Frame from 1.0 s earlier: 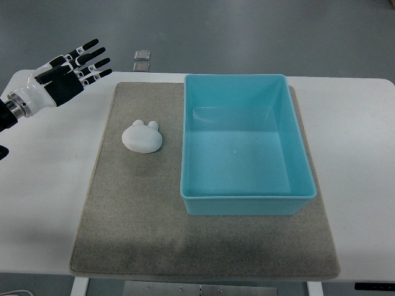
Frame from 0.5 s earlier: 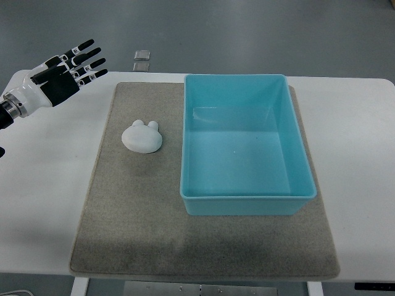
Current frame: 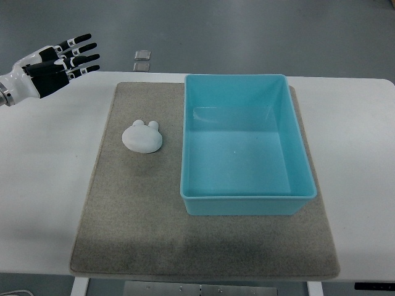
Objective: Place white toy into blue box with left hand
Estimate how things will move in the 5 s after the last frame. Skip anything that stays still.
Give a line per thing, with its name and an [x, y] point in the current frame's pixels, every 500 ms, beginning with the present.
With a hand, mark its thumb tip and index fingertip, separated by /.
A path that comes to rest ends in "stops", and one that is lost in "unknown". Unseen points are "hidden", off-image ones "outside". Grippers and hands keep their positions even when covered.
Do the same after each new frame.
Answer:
white toy with ears: [143, 138] [143, 138] [143, 138] [143, 138] [143, 138] [142, 137] [133, 121] [143, 94] [193, 101] [209, 117] [211, 135]
black and white robot hand: [88, 59]/[91, 36] [98, 91]/[105, 52] [119, 126]/[135, 82] [132, 147]/[156, 101] [133, 155]/[162, 115] [136, 154]/[158, 127] [132, 130]/[144, 110] [143, 102]/[153, 82] [191, 109]/[206, 91] [194, 102]/[208, 75] [177, 82]/[186, 41]

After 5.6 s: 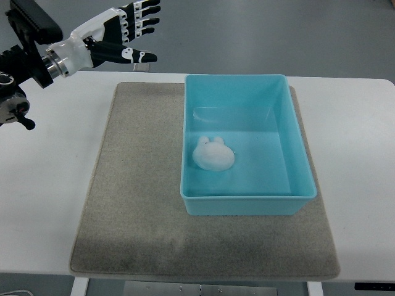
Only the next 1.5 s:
black and white robot hand: [157, 59]/[160, 1] [134, 63]/[137, 21] [111, 68]/[115, 40] [97, 71]/[101, 52]

